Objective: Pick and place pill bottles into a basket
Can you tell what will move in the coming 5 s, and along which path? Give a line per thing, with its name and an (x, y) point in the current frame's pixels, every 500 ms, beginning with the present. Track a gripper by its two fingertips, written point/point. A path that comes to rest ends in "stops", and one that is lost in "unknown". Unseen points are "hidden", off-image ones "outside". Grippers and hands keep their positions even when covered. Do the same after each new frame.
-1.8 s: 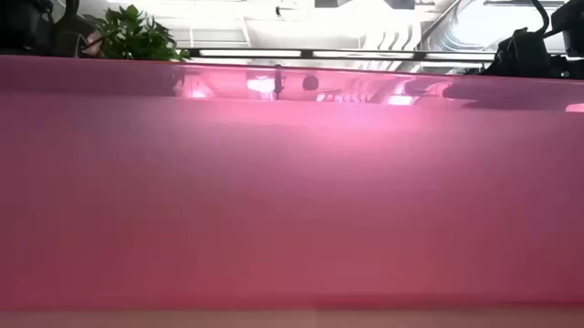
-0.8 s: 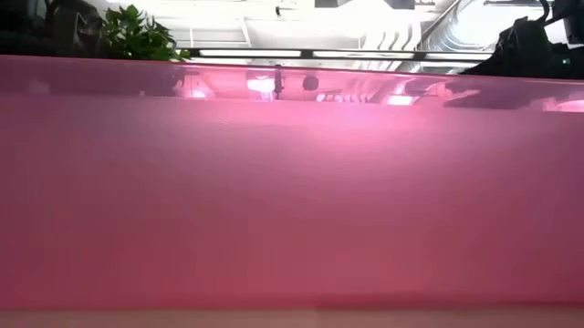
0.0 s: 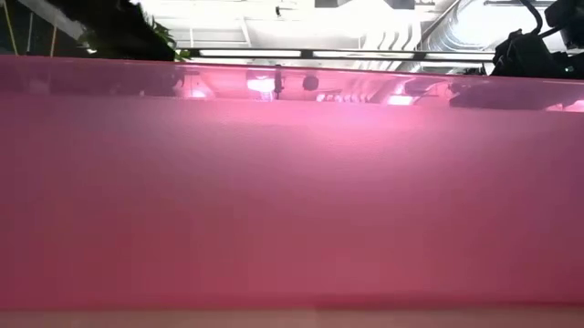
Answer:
left gripper: (168, 80)/(185, 76) (193, 86)/(210, 84) (187, 123)/(215, 118) (188, 134)/(216, 131) (189, 147)/(218, 144) (194, 170)/(223, 167) (203, 187)/(230, 183) (208, 195)/(235, 191) (208, 195)/(235, 191) (213, 193)/(231, 190) (214, 193)/(229, 190)
right gripper: (449, 105)/(447, 91) (452, 109)/(451, 101) (465, 132)/(455, 121) (468, 135)/(457, 124) stops

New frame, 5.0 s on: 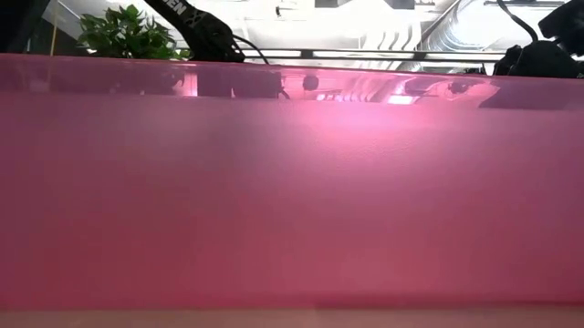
amber pill bottle: hidden hidden hidden (229, 97) (251, 32) (295, 2) (336, 29) (366, 68) (384, 104) (400, 133) (403, 165)
left gripper: (214, 193)/(229, 190) (212, 192)/(227, 190) (210, 173)/(225, 171) (222, 110)/(233, 109) (254, 13)/(237, 38) outside (330, 22)/(316, 29) (372, 56)/(347, 64) (383, 90)/(360, 95) (394, 117)/(370, 119) (396, 146)/(372, 147)

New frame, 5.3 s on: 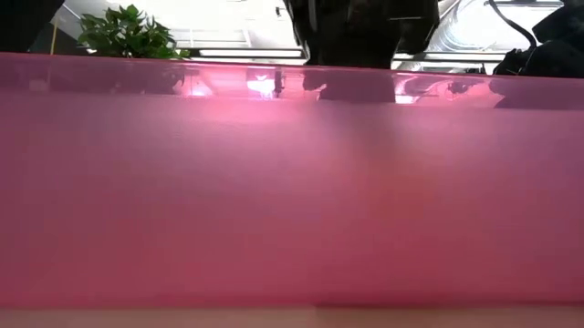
amber pill bottle: (398, 186) (398, 200) (399, 211) (406, 212) (411, 215) stops
left gripper: (388, 167)/(367, 166) (391, 181)/(368, 178) (392, 188)/(366, 182) (387, 144)/(358, 141) (385, 55)/(373, 78) (324, 70)/(326, 69) (283, 75)/(296, 65) (257, 83)/(278, 74) (240, 126)/(266, 122) (247, 167)/(275, 163) (255, 187)/(283, 183)

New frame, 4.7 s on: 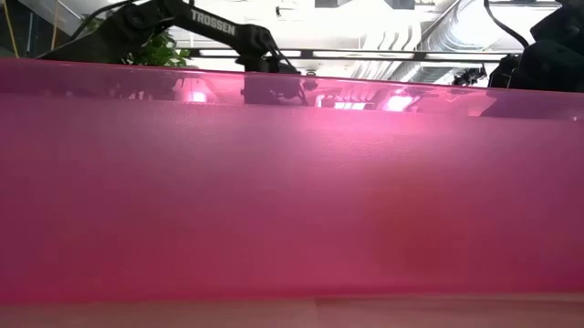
left gripper: (253, 180)/(281, 177) (256, 191)/(285, 188) (257, 192)/(285, 189) (258, 194)/(286, 190) (262, 199)/(289, 195) (265, 204)/(293, 200) (269, 209)/(296, 205) (273, 211)/(297, 208) (275, 211)/(294, 208) (276, 211)/(293, 208) (285, 177)/(292, 177)

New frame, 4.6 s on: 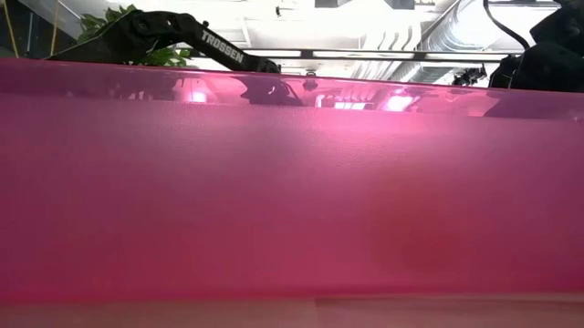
white pill bottle: hidden hidden hidden (299, 95) (308, 1) hidden hidden hidden (281, 25) (284, 89) (324, 128)
left gripper: (276, 211)/(293, 208) (287, 168)/(291, 169) (298, 125)/(290, 130) (308, 81)/(288, 91) outside outside outside outside (274, 0)/(266, 18) (288, 81)/(276, 88) (328, 115)/(308, 118)

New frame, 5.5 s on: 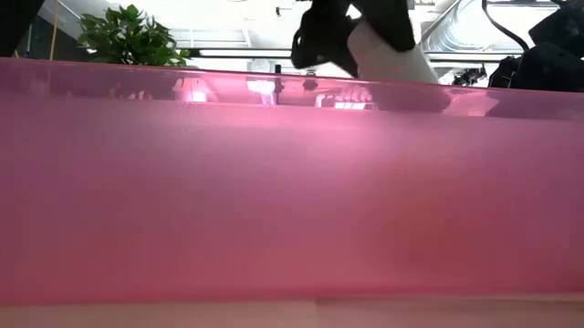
white pill bottle: (399, 70) (397, 94) (396, 117) (376, 160) (332, 200) (315, 206) (308, 209) stops
left gripper: (407, 51)/(367, 80) (402, 76)/(366, 97) (397, 101)/(364, 115) (375, 144)/(350, 149) (334, 186)/(320, 183) (315, 194)/(308, 190) (308, 200)/(304, 192) (317, 177)/(309, 167) (340, 100)/(332, 109) (334, 36)/(322, 52) (316, 15)/(299, 28)

